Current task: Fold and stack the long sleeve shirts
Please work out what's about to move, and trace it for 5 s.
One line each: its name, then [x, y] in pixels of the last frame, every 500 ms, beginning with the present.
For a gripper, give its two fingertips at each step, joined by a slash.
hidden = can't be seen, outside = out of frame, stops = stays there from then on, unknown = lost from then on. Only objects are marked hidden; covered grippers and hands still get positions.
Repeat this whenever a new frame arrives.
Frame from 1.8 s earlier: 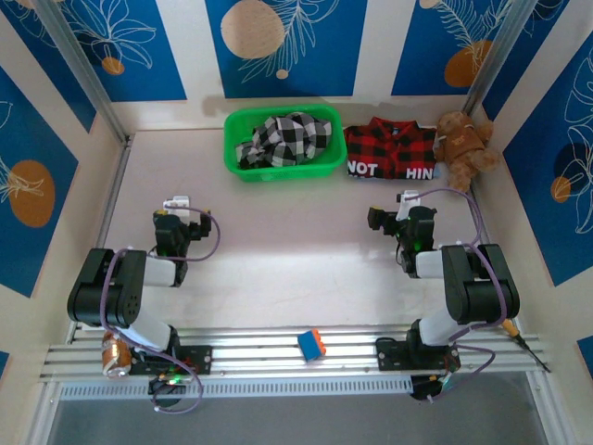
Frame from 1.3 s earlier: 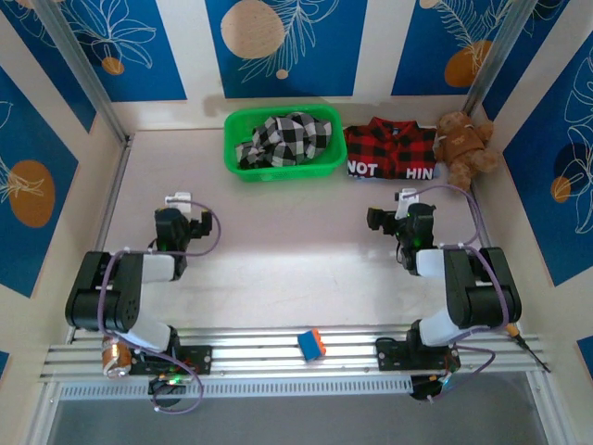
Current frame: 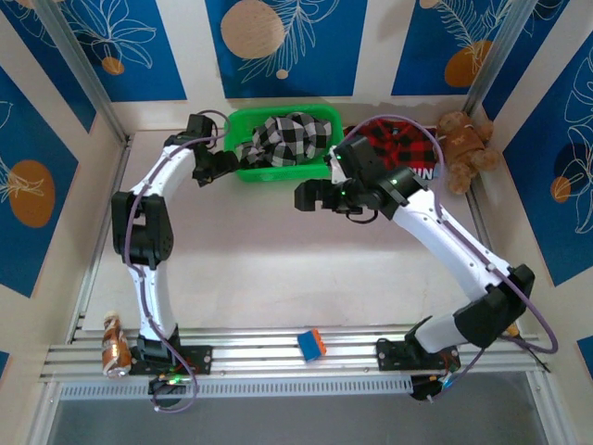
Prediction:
green plastic basket: [284, 142] [280, 152] [273, 176] [260, 210] [204, 208] [154, 190] [140, 177] stops
black and white plaid shirt: [284, 142] [280, 152] [271, 176] [255, 213] [289, 164] [336, 188] [339, 233] [324, 230] [317, 227] [316, 226] [317, 220]
robot's left gripper: [214, 179]/[235, 170] [227, 170]/[231, 168] [214, 203]/[216, 201] [209, 261]/[212, 258] [175, 260]/[175, 257] [144, 240]/[144, 237] [140, 226]/[140, 223] [145, 235]/[134, 204] [146, 215]/[146, 179] [203, 227]/[227, 202] [231, 245]/[252, 226]
robot's right gripper: [300, 202]/[332, 203] [295, 179]/[328, 181] [281, 181]/[313, 180] [257, 218]/[271, 217] [278, 120]/[280, 120] [368, 153]/[370, 154] [336, 214]/[338, 214] [291, 183]/[305, 187] [311, 209]/[335, 207] [289, 294]/[309, 281] [304, 263]/[304, 263]

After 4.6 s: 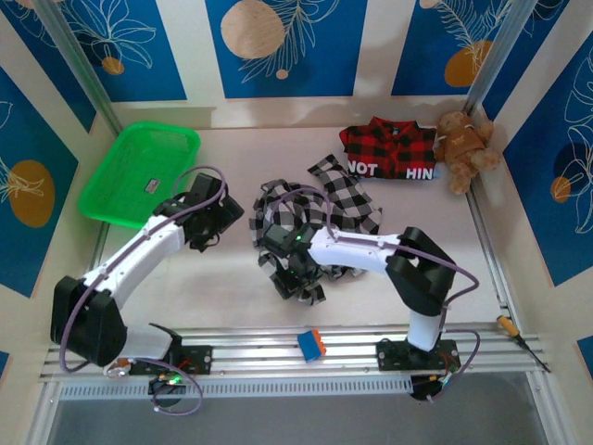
black and white plaid shirt: [316, 226] [317, 219] [320, 221] [324, 219] [298, 190] [279, 147] [281, 143] [283, 224] [283, 253] stops
robot's left gripper: [210, 237]/[235, 214] [236, 248]/[256, 230] [247, 254]/[264, 239] [262, 236]/[262, 235] [210, 157]/[211, 156] [167, 69]/[168, 68] [167, 96]/[167, 95] [188, 260]/[189, 260] [150, 282]/[174, 259] [203, 234]/[228, 224] [196, 244]/[219, 233]
robot's right gripper: [289, 291]/[305, 280] [307, 247]/[308, 247] [336, 220]/[336, 220] [345, 188]/[346, 188] [374, 139]/[374, 139] [431, 33]/[431, 33] [457, 71]/[457, 71] [423, 253]/[423, 253] [429, 243]/[441, 263] [355, 209]/[374, 214] [354, 206]/[368, 209]

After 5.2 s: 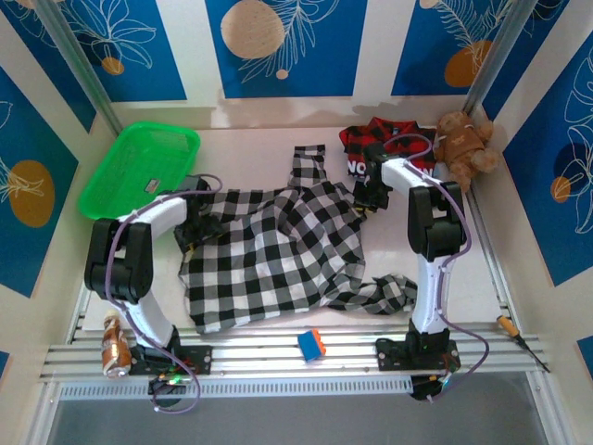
black and white plaid shirt: [283, 253] [289, 238] stops
robot's left gripper: [193, 248]/[216, 236] [184, 238]/[205, 226] [190, 208]/[212, 192] [194, 204]/[218, 183] [187, 254]/[213, 233] [180, 276]/[207, 255] [188, 295]/[209, 276] [203, 313]/[217, 298] [210, 309]/[213, 306] [210, 307]/[210, 307] [208, 298]/[208, 297]
robot's right gripper: [360, 208]/[364, 209] [383, 184]/[383, 184] [380, 171]/[397, 182] [388, 271]/[404, 281] [377, 302]/[378, 303] [343, 317]/[350, 319] [362, 262]/[379, 272] [370, 280]/[385, 288] [364, 290]/[376, 296] [373, 280]/[374, 281] [368, 275]/[382, 283]

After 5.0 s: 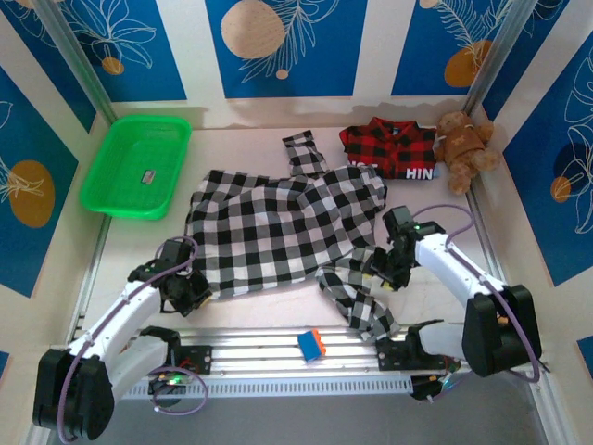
black and white plaid shirt: [288, 234] [288, 234] [289, 232] [290, 228] [291, 222] [291, 218] stops
screwdriver with orange handle: [522, 341] [524, 342] [530, 337] hidden hidden [522, 315] [520, 315] [520, 315] hidden [520, 315] [520, 315]
robot's left gripper: [208, 298]/[208, 297] [207, 298]/[208, 298] [205, 298]/[205, 298] [204, 290]/[205, 289] [200, 284]/[201, 283] [198, 268]/[198, 268] [198, 255]/[199, 255] [186, 241]/[205, 225] [215, 225]/[241, 211] [243, 252]/[271, 247] [225, 273]/[254, 264]
robot's right gripper: [368, 276]/[382, 284] [368, 295]/[373, 297] [373, 264]/[373, 264] [373, 249]/[374, 249] [373, 224]/[373, 224] [368, 213]/[368, 213] [367, 208]/[367, 208] [359, 198]/[376, 203] [373, 246]/[395, 254] [354, 249]/[374, 258] [357, 245]/[366, 248]

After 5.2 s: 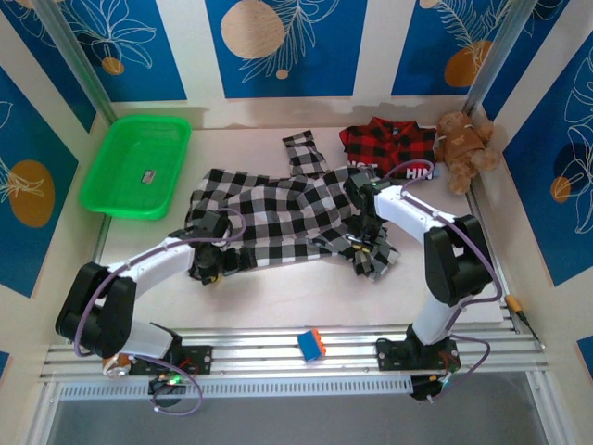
robot's left gripper: [222, 277]/[251, 267] [222, 277]/[251, 267] [221, 277]/[250, 265] [226, 266]/[253, 253] [276, 238]/[296, 227] [311, 232]/[319, 226] [313, 223]/[319, 217] [305, 218]/[310, 213] [304, 219]/[312, 212] [267, 238]/[290, 222] [280, 295]/[303, 286]
robot's right gripper: [361, 247]/[364, 248] [361, 221]/[361, 222] [322, 153]/[323, 153] [297, 145]/[297, 145] [322, 137]/[322, 137] [334, 146]/[335, 147] [350, 187]/[350, 187] [335, 245]/[336, 249] [347, 261]/[356, 279] [348, 235]/[377, 253] [336, 246]/[367, 251]

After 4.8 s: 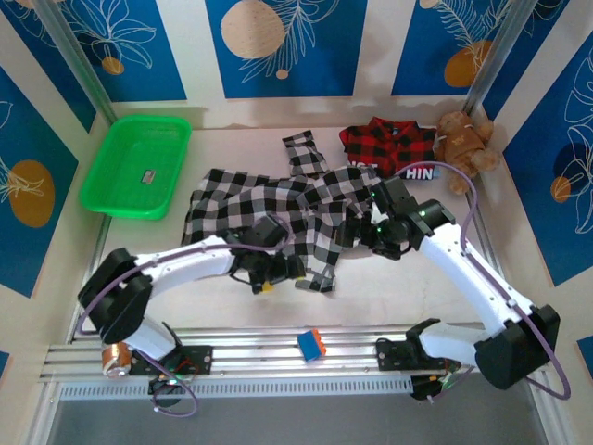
robot's left gripper: [273, 286]/[299, 276] [289, 288]/[310, 280] [297, 284]/[308, 280] [301, 279]/[301, 279] [271, 252]/[272, 252] [241, 244]/[242, 244] [225, 239]/[226, 240] [219, 239]/[219, 239] [214, 238]/[215, 238] [205, 233]/[216, 239] [234, 220]/[243, 219]
robot's right gripper: [341, 242]/[373, 250] [334, 250]/[363, 253] [335, 255]/[363, 258] [332, 251]/[359, 255] [330, 247]/[359, 251] [325, 239]/[355, 243] [322, 236]/[352, 240] [321, 237]/[351, 241] [320, 238]/[350, 242] [318, 242]/[348, 246] [325, 216]/[335, 217]

